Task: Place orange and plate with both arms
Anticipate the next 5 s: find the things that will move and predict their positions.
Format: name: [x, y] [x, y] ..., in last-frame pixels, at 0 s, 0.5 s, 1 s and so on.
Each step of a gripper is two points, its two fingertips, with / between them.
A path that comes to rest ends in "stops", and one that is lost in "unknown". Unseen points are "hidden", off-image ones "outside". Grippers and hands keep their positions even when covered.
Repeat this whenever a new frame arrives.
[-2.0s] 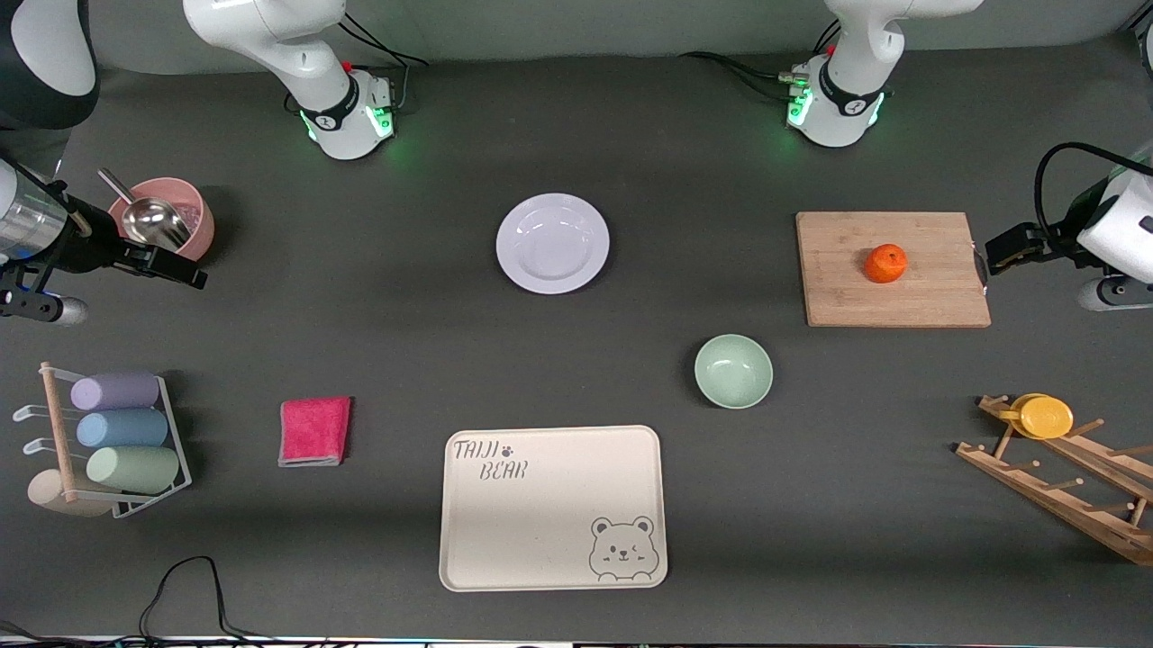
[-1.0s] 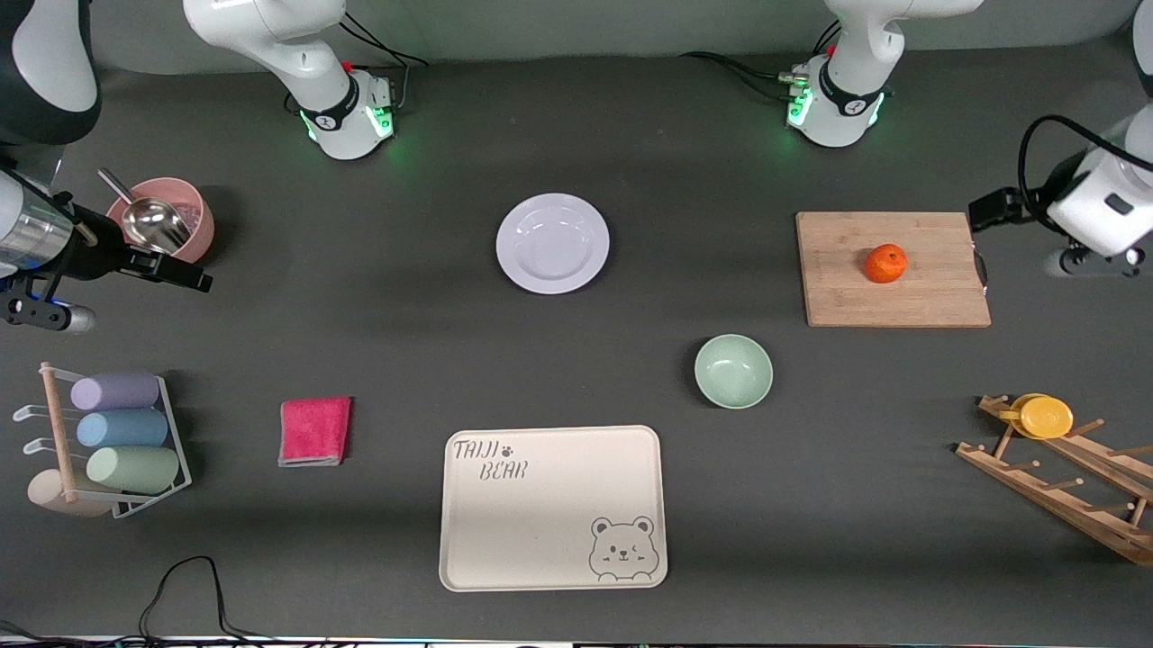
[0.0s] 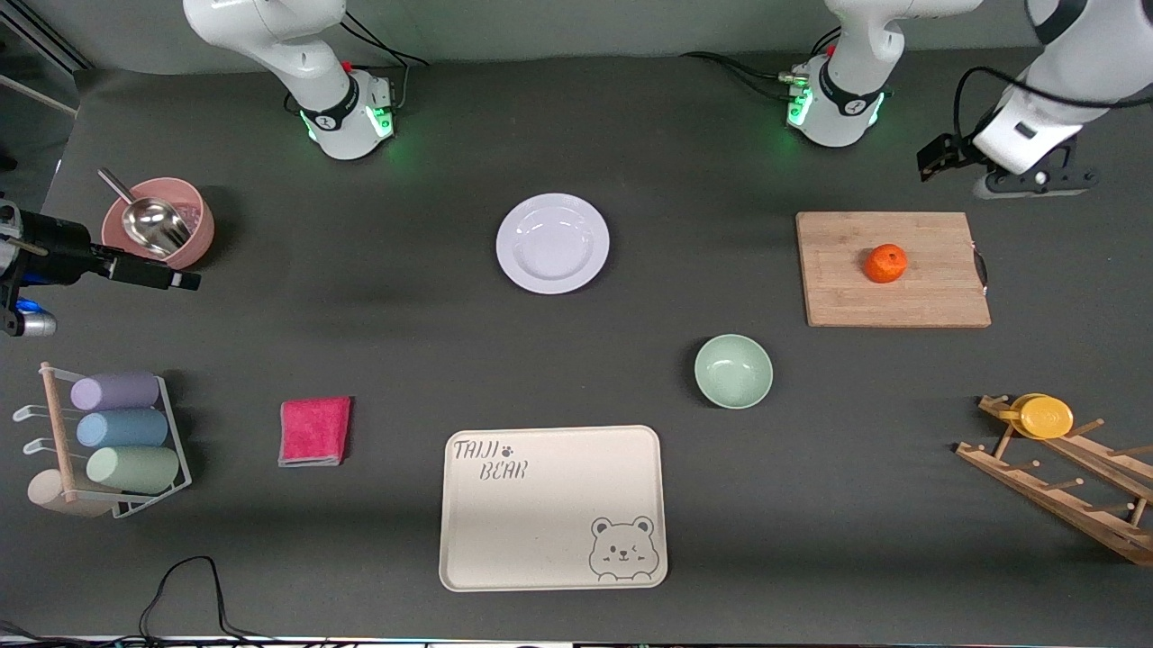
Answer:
orange: [885, 263] [885, 263] [885, 263] [885, 263] [885, 263] [885, 263] [894, 260] [934, 232] [951, 204] [844, 187] [645, 199]
robot's left gripper: [925, 176]/[987, 173] [894, 213]/[948, 210] [871, 239]/[920, 235] [860, 252]/[907, 248] [858, 254]/[903, 251] [864, 255]/[895, 253] [876, 250]/[908, 247] [970, 201]/[1013, 196] [1008, 169]/[1062, 166] [823, 170]/[872, 166] [611, 183]/[652, 173]
robot's right gripper: [167, 271]/[199, 283] [200, 283]/[227, 296] [200, 281]/[225, 289] [194, 283]/[207, 278] [229, 283]/[239, 279] [254, 293]/[260, 291] [303, 299]/[311, 291] [331, 292]/[336, 281] [338, 299]/[343, 291] [355, 298]/[361, 286] [369, 291]/[375, 277]

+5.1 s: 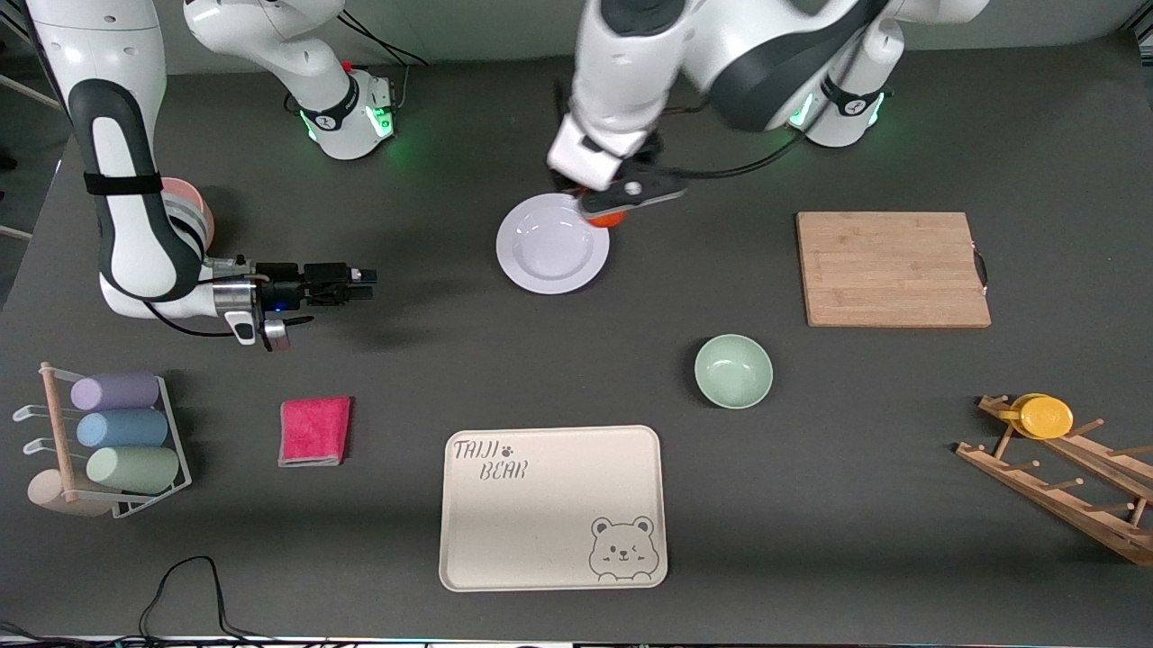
orange: [605, 203] [543, 220] [546, 243] [552, 248] [553, 247] hidden hidden [553, 247] stops
robot's left gripper: [576, 192]/[616, 182] [516, 210]/[549, 201] [523, 239]/[553, 232] [531, 238]/[560, 231] [533, 237]/[562, 230] [529, 249]/[573, 238] [581, 281]/[630, 267] [690, 299]/[750, 287] [837, 311]/[905, 301] [986, 301]/[1057, 289] [1020, 265]/[1096, 252]
robot's right gripper: [373, 292]/[377, 277] [395, 300]/[403, 285] [412, 296]/[420, 279] [430, 291]/[439, 273] [442, 288]/[453, 271] [445, 281]/[457, 263] [468, 275]/[482, 256] [469, 272]/[484, 252] [488, 263]/[503, 244] stops

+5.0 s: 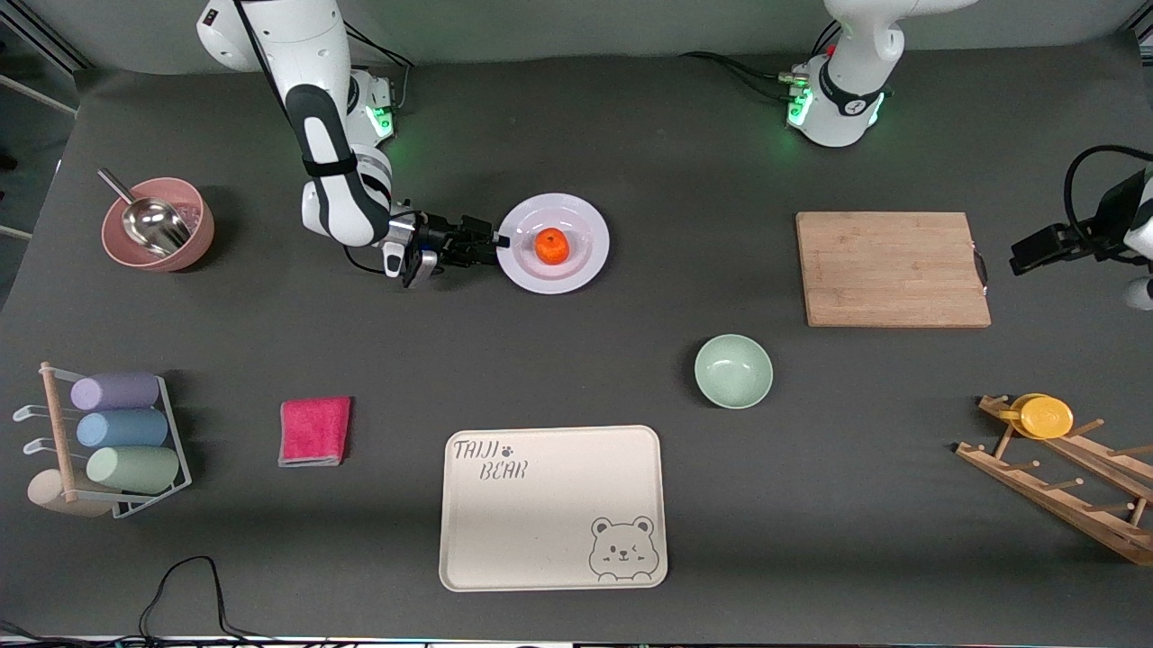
orange: [553, 247] [553, 247] [559, 243] [560, 245] [566, 259] [571, 308] [550, 386] [530, 465] [520, 531] [537, 527] [537, 524]
pale lavender plate: [553, 243] [553, 243] [559, 240] [560, 245] [566, 259] [571, 310] [550, 388] [530, 466] [518, 532] [537, 527] [537, 524]
robot's left gripper: [1018, 268]/[1094, 255] [1013, 254]/[1094, 243] [990, 254]/[1066, 244] [984, 254]/[1059, 245] [979, 258]/[1054, 249] stops
robot's right gripper: [496, 259]/[509, 243] [503, 253]/[514, 240] [520, 241]/[522, 239] [520, 244]/[522, 242] [525, 251]/[526, 250] [529, 294]/[530, 292] [501, 368]/[502, 367] [481, 448]/[482, 448] [471, 510]/[473, 510] [493, 508]/[494, 509] [494, 506]/[496, 506]

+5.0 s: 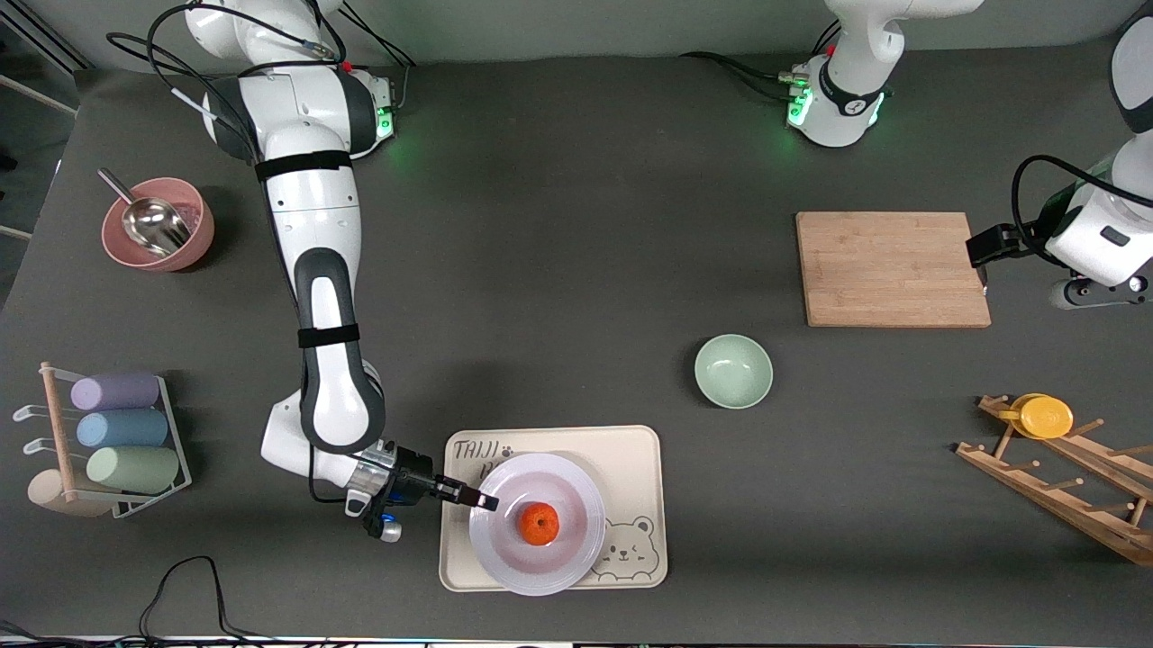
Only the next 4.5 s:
robot's left gripper: [976, 260]/[1050, 251] [976, 260]/[1050, 251] [976, 260]/[1050, 251] [976, 260]/[1050, 251] [975, 260]/[1050, 251] [977, 255]/[1050, 246] [993, 226]/[1069, 216] stops
robot's right gripper: [494, 505]/[496, 506] [491, 502]/[502, 506] [463, 502]/[493, 503] [398, 507]/[441, 501] [278, 462]/[330, 452] [185, 396]/[246, 395] [93, 320]/[162, 318] [137, 263]/[203, 262] [148, 237]/[212, 236] [134, 236]/[197, 237]

